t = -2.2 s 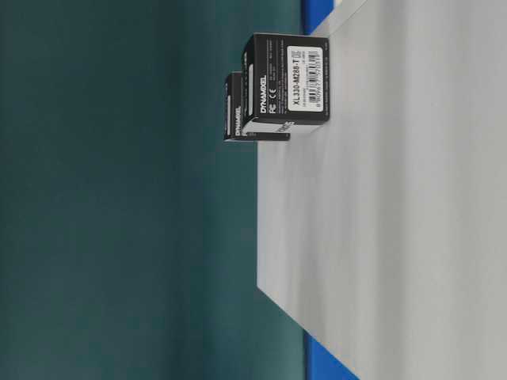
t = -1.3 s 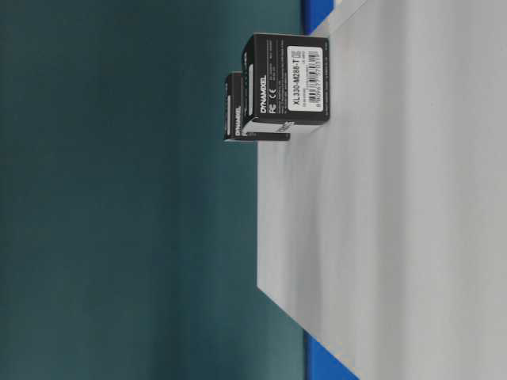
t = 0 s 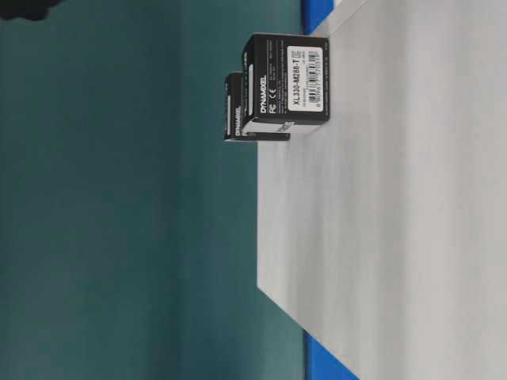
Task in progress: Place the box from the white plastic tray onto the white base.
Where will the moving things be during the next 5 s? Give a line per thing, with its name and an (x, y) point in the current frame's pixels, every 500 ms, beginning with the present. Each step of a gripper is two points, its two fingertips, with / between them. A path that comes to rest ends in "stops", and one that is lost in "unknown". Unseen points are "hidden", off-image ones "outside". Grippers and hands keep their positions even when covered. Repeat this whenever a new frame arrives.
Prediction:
black Dynamixel box: hidden hidden hidden hidden hidden hidden hidden hidden (236, 43) (303, 48) (324, 51)
black robot gripper: outside outside outside outside outside outside outside outside (254, 20)/(242, 48) (324, 26)/(301, 53) (348, 30)/(321, 57)

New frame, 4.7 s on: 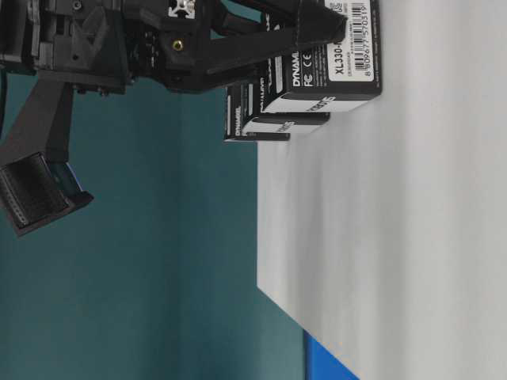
black Dynamixel box: (322, 48) (325, 53) (327, 50) (329, 46) (329, 45) (328, 42) (328, 39) stops
black robot gripper: (346, 27)/(319, 54) (350, 32)/(322, 59) (353, 28)/(325, 56) (355, 22)/(327, 51) (356, 21)/(327, 51) outside outside outside outside outside outside

